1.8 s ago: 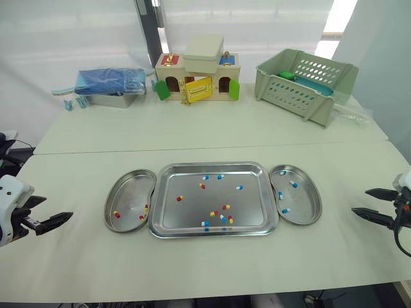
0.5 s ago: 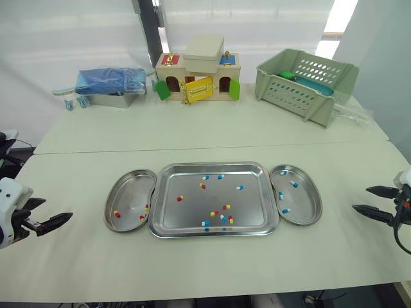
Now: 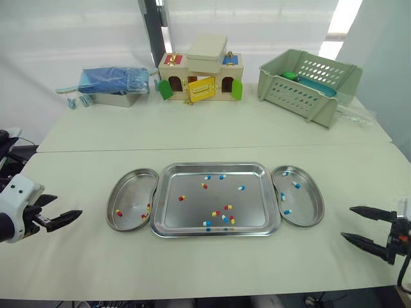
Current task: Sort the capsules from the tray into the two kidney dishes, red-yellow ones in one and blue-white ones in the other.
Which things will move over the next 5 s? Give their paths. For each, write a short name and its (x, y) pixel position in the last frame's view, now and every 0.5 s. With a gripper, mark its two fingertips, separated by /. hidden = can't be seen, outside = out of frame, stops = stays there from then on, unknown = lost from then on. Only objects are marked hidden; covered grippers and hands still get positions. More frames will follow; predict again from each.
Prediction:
red-yellow capsule: (182, 198) (182, 197) (183, 197) (183, 197) (183, 197) (184, 197) (184, 197) (185, 197) (181, 195) (154, 193) (141, 202)
left gripper: (58, 196)/(83, 211) (62, 193)/(86, 208) (66, 190)/(89, 205) (78, 184)/(98, 202) (135, 185)/(146, 208) (177, 187)/(182, 213) (181, 189)/(187, 210) (183, 193)/(186, 203) (179, 193)/(181, 197) (152, 193)/(154, 196) (134, 191)/(142, 200)
right gripper: (349, 209)/(340, 232) (330, 220)/(321, 250) (315, 229)/(306, 265) (312, 228)/(302, 265) (307, 225)/(296, 261) (304, 223)/(290, 258) (302, 223)/(287, 257) (301, 222)/(286, 256) (299, 225)/(285, 258) (294, 226)/(283, 263) (291, 227)/(282, 266)

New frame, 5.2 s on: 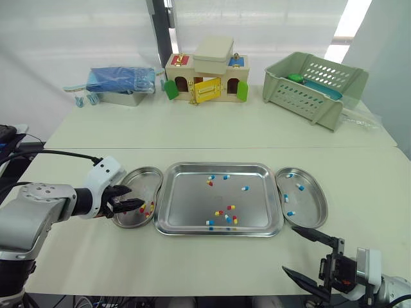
left gripper: (132, 190)/(145, 202) (119, 179)/(138, 197) (48, 186)/(73, 201) (35, 194)/(61, 207) (36, 197)/(62, 210) (91, 186)/(111, 204) (146, 176)/(159, 198) (187, 171)/(200, 192) (201, 175)/(221, 190) (205, 179)/(225, 191) (207, 180)/(224, 189)
right gripper: (291, 227)/(282, 266) (302, 219)/(291, 253) (358, 194)/(340, 217) (381, 200)/(363, 217) (374, 203)/(359, 221) (340, 214)/(328, 239) (306, 225)/(297, 257) (286, 235)/(278, 271) (291, 233)/(280, 267) (299, 225)/(284, 255) (303, 225)/(287, 254)

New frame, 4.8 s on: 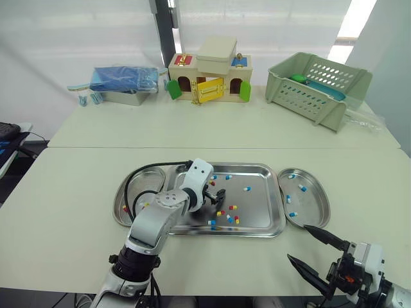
left gripper: (206, 180)/(225, 190) (207, 180)/(223, 188) (208, 181)/(221, 186) (209, 181)/(218, 185) (206, 180)/(215, 184) (203, 179)/(212, 183) (205, 179)/(219, 184) (207, 179)/(225, 186) (209, 181)/(225, 186) (212, 182)/(225, 187) (214, 183)/(223, 186)

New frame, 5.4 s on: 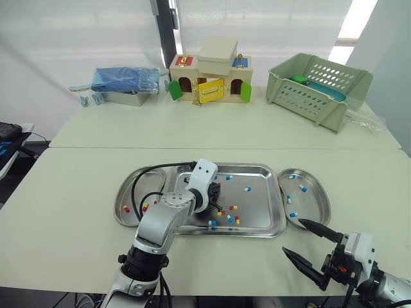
red-yellow capsule: (216, 184) (214, 184) (189, 179) (145, 183) (137, 193) (137, 193) (136, 192) (136, 192) stops
left gripper: (216, 183)/(220, 185) (213, 182)/(216, 186) (187, 178)/(191, 181) (142, 181)/(147, 183) (120, 183)/(131, 183) (94, 185)/(110, 190) (68, 186)/(90, 197) (64, 193)/(89, 209) (95, 207)/(119, 229) (127, 222)/(149, 250) (148, 233)/(171, 265)
right gripper: (298, 219)/(282, 246) (297, 221)/(282, 250) (294, 228)/(281, 262) (289, 229)/(279, 266) (293, 226)/(285, 261) (323, 216)/(313, 245) (353, 206)/(340, 229) (363, 196)/(351, 217) (343, 186)/(335, 209) (323, 177)/(319, 202) (270, 179)/(270, 208)

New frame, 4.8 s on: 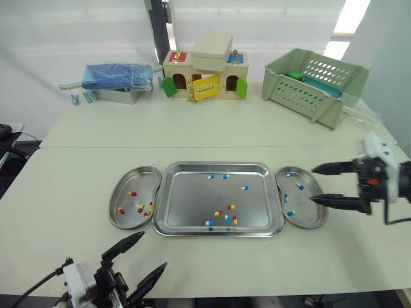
blue-white capsule: (209, 223) (211, 223) (211, 223) (212, 221) (222, 210) (232, 200) (263, 203) (300, 209) stops
left gripper: (145, 231)/(168, 262) (152, 235)/(175, 268) (154, 235)/(177, 268) (155, 234)/(178, 267) (160, 232)/(180, 268) (165, 230)/(183, 268) (174, 231)/(187, 272) (183, 233)/(192, 277) (155, 235)/(172, 271) (128, 237)/(152, 266) (136, 228)/(161, 257)
right gripper: (311, 171)/(309, 198) (226, 191)/(227, 219) (211, 205)/(211, 222) (212, 211)/(212, 225) (223, 204)/(223, 214) (233, 198)/(233, 203) (272, 197)/(268, 204) (317, 198)/(310, 210) (345, 192)/(335, 206) (372, 185)/(360, 203) (325, 167)/(323, 193)

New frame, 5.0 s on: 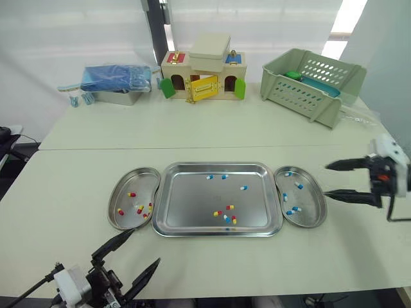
blue-white capsule: (209, 177) (213, 176) (209, 176) (208, 179) (224, 184) (265, 193) (306, 201) (292, 208) stops
left gripper: (136, 228)/(161, 257) (146, 222)/(174, 247) (148, 221)/(179, 243) (148, 225)/(180, 247) (154, 226)/(183, 252) (171, 226)/(193, 259) (187, 225)/(204, 267) (185, 226)/(200, 267) (159, 220)/(179, 255) (53, 213)/(80, 235) (58, 209)/(82, 233)
right gripper: (325, 167)/(323, 193) (219, 169)/(216, 194) (205, 169)/(203, 192) (207, 175)/(205, 187) (223, 182)/(222, 187) (264, 190)/(263, 195) (305, 199)/(304, 203) (309, 190)/(302, 205) (332, 194)/(328, 223) (344, 219)/(341, 249) (340, 227)/(337, 258)

